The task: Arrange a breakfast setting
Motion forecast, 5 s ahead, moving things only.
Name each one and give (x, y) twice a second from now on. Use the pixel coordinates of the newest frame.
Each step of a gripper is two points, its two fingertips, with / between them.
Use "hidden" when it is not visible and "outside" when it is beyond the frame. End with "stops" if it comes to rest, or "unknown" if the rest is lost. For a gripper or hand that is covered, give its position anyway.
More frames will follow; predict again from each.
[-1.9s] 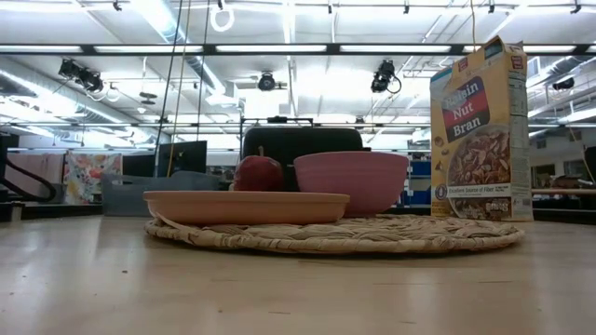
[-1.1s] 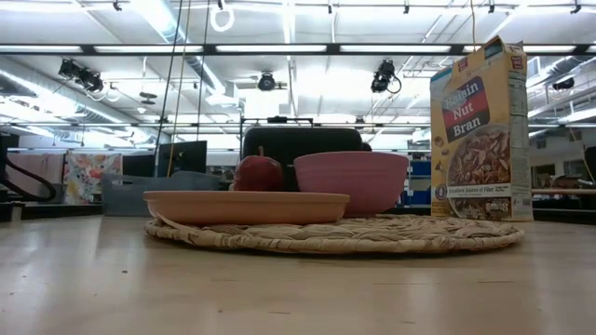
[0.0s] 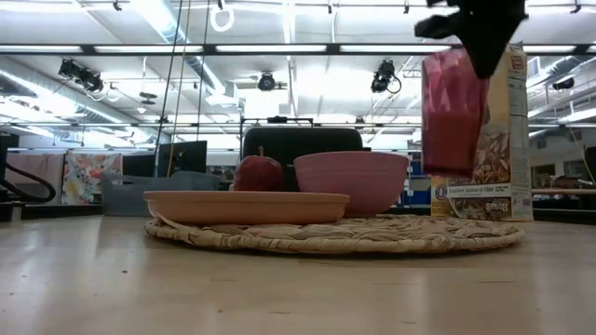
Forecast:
translucent pink cup: (453, 114) (464, 147) (432, 161) (407, 172) stops
robot's left gripper: outside (202, 7)/outside (209, 16)/outside (209, 17)/outside (208, 17)/outside (209, 17)/outside outside outside outside outside outside
robot's right gripper: (484, 79)/(482, 79) (494, 121)/(493, 121) (448, 138)/(447, 138) (434, 151)/(433, 151) (432, 141)/(422, 139) (420, 106)/(407, 102) (561, 51)/(555, 65) outside outside outside outside

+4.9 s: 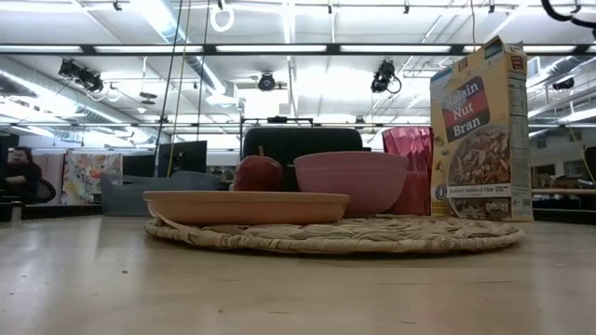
robot's left gripper: outside outside outside outside outside outside outside outside outside outside (380, 16)/outside

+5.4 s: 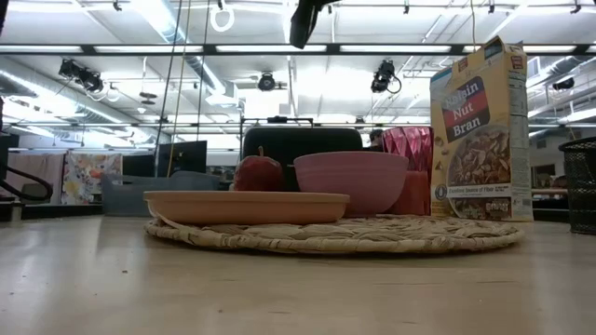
metal spoon: hidden hidden hidden hidden hidden hidden hidden (455, 86) (469, 149) (452, 187) (445, 200)
robot's right gripper: outside outside outside outside outside outside outside (528, 30)/(532, 32) (534, 150)/(536, 151) (469, 195)/(471, 196) (475, 203)/(482, 206)

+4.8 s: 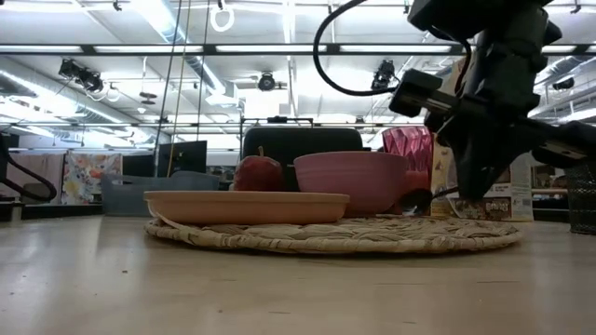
metal spoon: (441, 195) (452, 209) (456, 212) (464, 213) stops
robot's left gripper: outside outside outside outside outside outside outside (152, 5)/outside (145, 57)/(122, 34) (141, 74)/(114, 55) (141, 73)/(115, 53)
robot's right gripper: (465, 198)/(470, 200) (475, 206)/(495, 212) (473, 210)/(495, 217) (472, 210)/(503, 220) (435, 91)/(455, 113) outside outside (462, 8)/(459, 11) (456, 78)/(453, 81) (440, 57)/(438, 61) (433, 79)/(432, 82)

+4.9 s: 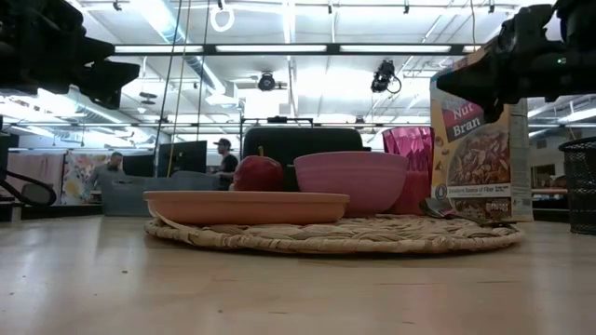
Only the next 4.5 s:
robot's left gripper: (141, 73)/(115, 54) (141, 73)/(115, 53) (141, 73)/(115, 53) (142, 71)/(115, 52) (142, 72)/(115, 52) (142, 72)/(116, 53) (157, 76)/(142, 60) stops
robot's right gripper: (432, 82)/(432, 84) (429, 78)/(429, 79) (466, 42)/(466, 44) (463, 51)/(462, 53) (453, 93)/(452, 95) stops

